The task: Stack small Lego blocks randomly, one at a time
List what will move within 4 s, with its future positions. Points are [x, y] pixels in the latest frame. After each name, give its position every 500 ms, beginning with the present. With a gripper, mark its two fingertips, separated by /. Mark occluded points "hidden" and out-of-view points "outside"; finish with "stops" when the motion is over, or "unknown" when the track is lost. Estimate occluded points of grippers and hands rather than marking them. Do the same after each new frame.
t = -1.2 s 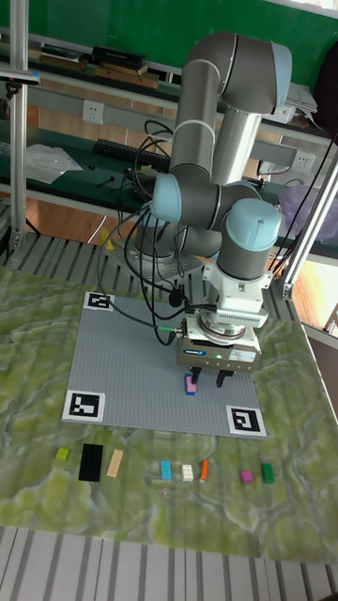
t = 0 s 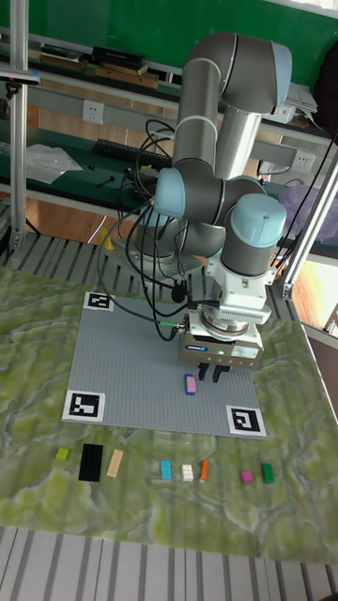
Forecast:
robot gripper: [201, 380]/[215, 381] [198, 380]/[215, 382] [193, 381]/[215, 384] [193, 379]/[217, 382] [200, 375]/[219, 377] [207, 370]/[222, 372] [204, 373]/[228, 375] [194, 385]/[215, 387] [182, 400]/[199, 401]

